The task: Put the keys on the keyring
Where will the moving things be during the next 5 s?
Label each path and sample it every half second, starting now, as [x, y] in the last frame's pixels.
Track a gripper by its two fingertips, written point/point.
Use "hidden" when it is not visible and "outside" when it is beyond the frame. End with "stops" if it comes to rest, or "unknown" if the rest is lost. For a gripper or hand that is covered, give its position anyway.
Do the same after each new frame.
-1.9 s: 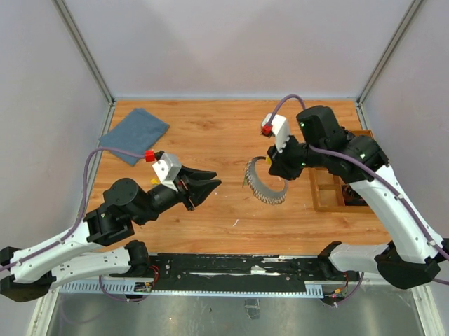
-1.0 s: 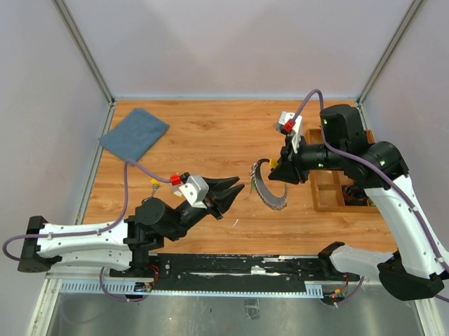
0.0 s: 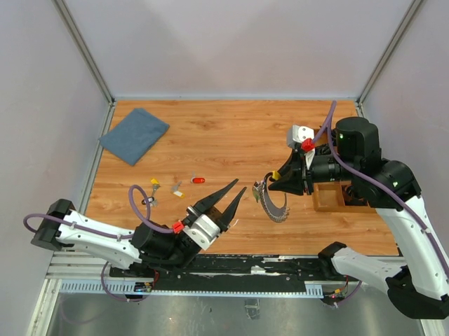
large metal keyring with yellow handle: [272, 197] [272, 197] [275, 201] [276, 203] [276, 205] [277, 207] [277, 210] [277, 212] [277, 215] stops
key with green tag: [256, 192] [257, 193] [259, 198] [261, 201] [262, 202] [263, 203] [263, 203] [263, 204] [261, 206] stops
robot's left gripper: [239, 180]/[247, 187] [251, 195]/[257, 201] [251, 190]/[258, 196] [251, 190]/[257, 196] [254, 194]/[261, 201] [256, 195]/[263, 202] [259, 197]/[268, 205] [260, 196]/[267, 203] [259, 196]/[263, 199] [259, 195]/[262, 198] [259, 193]/[260, 194]
robot's right gripper: [269, 186]/[269, 181] [268, 185]/[269, 181] [269, 191]/[269, 186] [270, 192]/[270, 187] [270, 193]/[270, 189] [270, 195]/[270, 190] [269, 198]/[269, 193] [269, 202]/[268, 197] [268, 206]/[267, 200] [267, 208]/[266, 203] [268, 209]/[266, 204]

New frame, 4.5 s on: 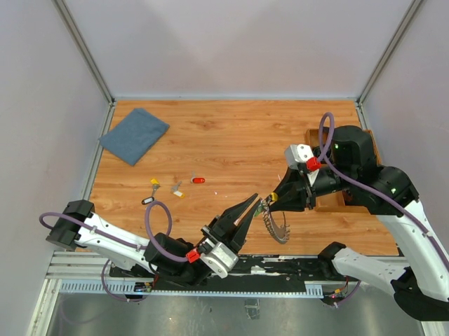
large metal keyring with yellow handle: [276, 218] [277, 218] [278, 218] [278, 216] [250, 224] [199, 246] [199, 246] [199, 246] [199, 246] [204, 245] [209, 237]
key with green tag: [259, 208] [259, 206] [260, 205] [256, 202] [236, 204] hidden [201, 217] [201, 217] [202, 217] [204, 218] [210, 213]
robot's left gripper: [258, 195]/[262, 198] [259, 193]/[260, 194] [261, 188]/[265, 193] [245, 181]/[256, 191] [241, 182]/[251, 192] [220, 156]/[229, 162] [202, 179]/[212, 181] [187, 231]/[196, 230] [180, 245]/[194, 242] [190, 242]/[193, 242] [200, 225]/[203, 226]
robot's right gripper: [267, 208]/[266, 203] [268, 209]/[267, 204] [269, 211]/[268, 206] [272, 206]/[271, 200] [273, 202]/[273, 202] [271, 187]/[273, 179] [260, 191]/[268, 182] [255, 196]/[264, 190] [255, 201]/[265, 195] [257, 202]/[267, 195] [252, 204]/[263, 198]

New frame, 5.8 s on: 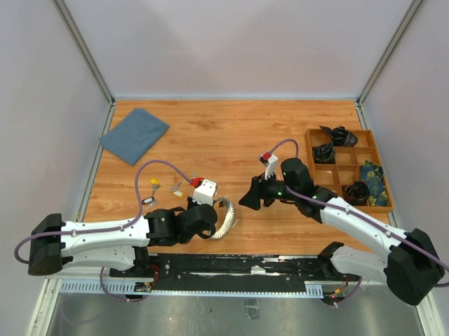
large metal keyring with yellow handle: [217, 218] [219, 217] [220, 214] [221, 212] [224, 208] [236, 194] [247, 191] [239, 191] [231, 191] [233, 187] [233, 179]
key with green tag: [222, 204] [223, 203] [224, 200] [224, 197] [229, 194] [240, 181] [255, 184] [254, 191] [252, 198] [254, 192] [251, 182]
robot's left gripper: [207, 209]/[211, 210] [209, 208]/[212, 209] [210, 205]/[213, 207] [210, 203]/[219, 206] [214, 201]/[218, 202] [228, 179]/[232, 182] [245, 176]/[248, 180] [237, 183]/[240, 188] [219, 165]/[223, 170] [234, 175]/[237, 180] [228, 162]/[231, 165]
robot's right gripper: [240, 202]/[248, 196] [229, 210]/[236, 206] [230, 208]/[231, 208] [231, 204]/[231, 204] [236, 200]/[241, 194] [279, 179]/[288, 166] [287, 177]/[297, 162] [295, 173]/[306, 160] [281, 181]/[285, 172] [281, 188]/[283, 181] [284, 192]/[286, 185]

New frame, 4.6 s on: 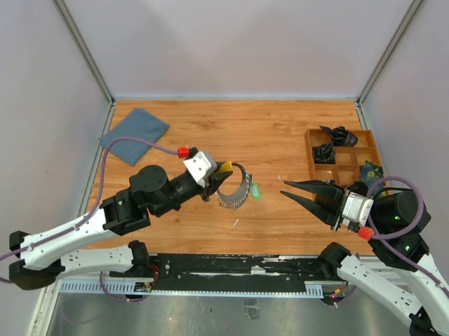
large metal keyring with yellow handle: [234, 186] [233, 176] [230, 198] [224, 208] [220, 217] stops
key with green tag: [255, 190] [250, 180] [243, 195] [237, 207] [229, 215] [228, 218] [227, 218] [227, 218] [227, 216] [227, 214] [228, 213]
robot's left gripper: [229, 165]/[233, 169] [230, 166]/[233, 169] [231, 186]/[233, 189] [230, 194]/[231, 198] [229, 200]/[229, 205] [229, 204]/[228, 209] stops
robot's right gripper: [281, 189]/[283, 182] [282, 193]/[285, 185] [271, 196]/[272, 191] [243, 218]/[243, 214] [232, 226]/[232, 222] [229, 225]/[229, 220] [224, 225]/[224, 221] [223, 223]/[224, 217] [224, 221]/[225, 212] [226, 216]/[227, 208] [229, 210]/[231, 202]

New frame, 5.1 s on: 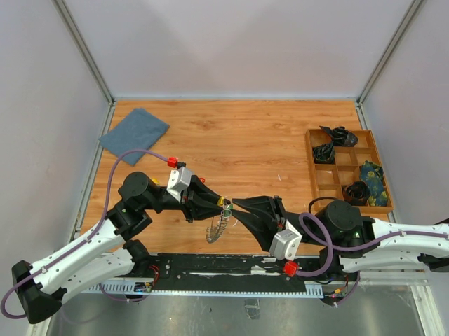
robot's right gripper: [229, 209]/[231, 201] [231, 206]/[233, 198] [237, 215]/[239, 208] [229, 213]/[232, 207] [228, 211]/[230, 205] [228, 211]/[230, 205] [228, 213]/[230, 208] [225, 214]/[227, 210] [226, 213]/[227, 210] [224, 214]/[225, 212] [228, 209]/[228, 209]

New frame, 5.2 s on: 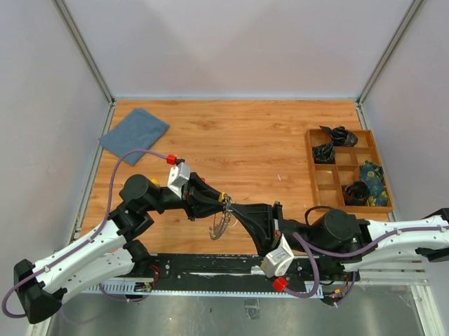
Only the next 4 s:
large metal keyring with yellow handle: [221, 216] [222, 212] [230, 203] [240, 195] [247, 200] [249, 208] [249, 208] [247, 206] [247, 204]
key with green tag: [232, 207] [234, 205] [241, 196] hidden [253, 200] [253, 203] [254, 205] [253, 203] [254, 199]
robot's left gripper: [230, 201]/[230, 205] [229, 195]/[229, 200] [228, 192]/[229, 202] [222, 174]/[224, 194] [235, 178]/[235, 192] [243, 186]/[242, 196] [246, 189]/[245, 197] [247, 191]/[246, 196] [247, 194]/[247, 194]
robot's right gripper: [230, 207]/[230, 206] [232, 205]/[232, 204] [237, 196]/[237, 195] [250, 183]/[250, 183] [252, 193]/[252, 192] stops

